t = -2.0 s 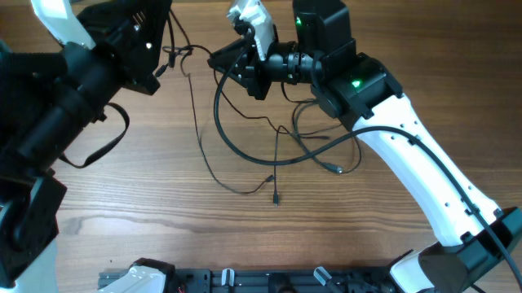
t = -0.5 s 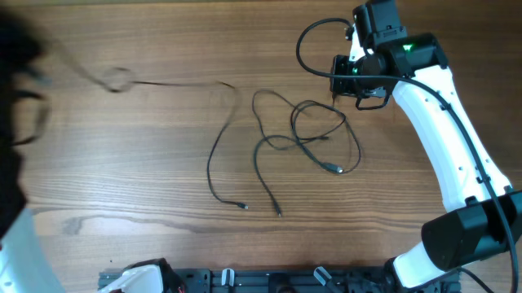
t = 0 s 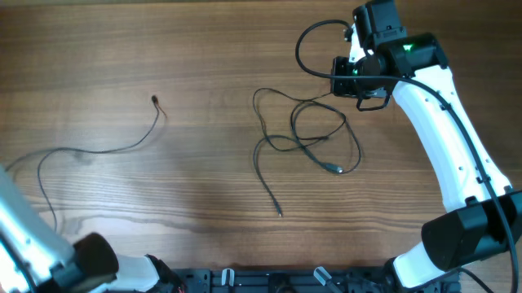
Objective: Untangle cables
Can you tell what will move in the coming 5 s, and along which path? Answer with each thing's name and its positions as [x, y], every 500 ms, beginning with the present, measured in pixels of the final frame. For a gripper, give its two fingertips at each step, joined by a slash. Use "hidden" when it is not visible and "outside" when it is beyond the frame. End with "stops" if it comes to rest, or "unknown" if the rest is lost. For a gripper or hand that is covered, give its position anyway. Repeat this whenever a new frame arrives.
long thin black cable: [69, 159] [72, 171] stops
thick black USB cable: [295, 150] [295, 150] [295, 150] [295, 150] [294, 147] [273, 124] [212, 77] [176, 67] [88, 95] [68, 107] [88, 107]
thin kinked black cable: [305, 127] [305, 127] [305, 127] [305, 127] [304, 126] [291, 122] [241, 114] [209, 115] stops
robot's left gripper: outside [80, 57]/[113, 33] [231, 121]/[258, 127] [250, 142]/[267, 150] [276, 149]/[277, 150] [268, 95]/[268, 95] [171, 0]/[171, 0] outside outside outside outside
robot's right gripper: [336, 86]/[342, 87] [312, 83]/[335, 85] [334, 80]/[362, 85] [334, 81]/[361, 85] [333, 80]/[362, 85] [331, 79]/[363, 84] [300, 71]/[317, 72] [258, 86]/[279, 82] [255, 97]/[277, 90] [262, 111]/[286, 105] [264, 116]/[288, 111]

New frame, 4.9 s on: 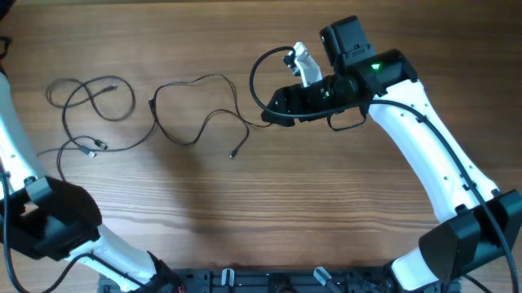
thin kinked black cable: [209, 115] [209, 115] [209, 115] [210, 115] [210, 115] [145, 42] [83, 27] [48, 50] [45, 53] stops
robot's left gripper: outside [111, 67]/[143, 45] [151, 138]/[177, 122] [176, 143]/[184, 133] [174, 145]/[174, 145] outside outside [11, 25]/outside [158, 82]/[206, 70] [166, 83]/[214, 73] [166, 83]/[214, 73]
robot's right gripper: [263, 117]/[288, 112] [289, 95]/[317, 98] [293, 97]/[324, 98] [294, 99]/[325, 99] [295, 102]/[326, 103] [296, 105]/[327, 106] [298, 109]/[329, 111] [293, 103]/[330, 101] [358, 119]/[413, 103] [400, 136]/[463, 121] [375, 115]/[431, 94]

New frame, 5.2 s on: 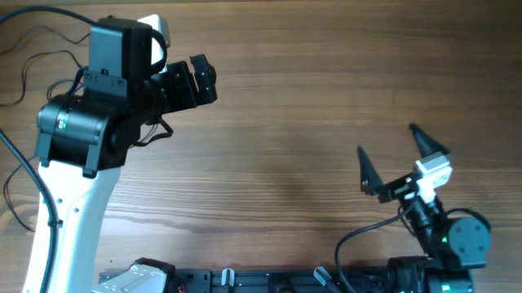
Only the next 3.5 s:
robot's left gripper: [166, 84]/[214, 73] [166, 84]/[214, 73] [166, 84]/[214, 73] [162, 83]/[211, 73] [145, 119]/[192, 127] [161, 148]/[203, 158] [164, 153]/[205, 163] [163, 153]/[205, 163]
robot's right gripper: [359, 147]/[408, 126] [350, 158]/[393, 141] [352, 159]/[393, 147] stops

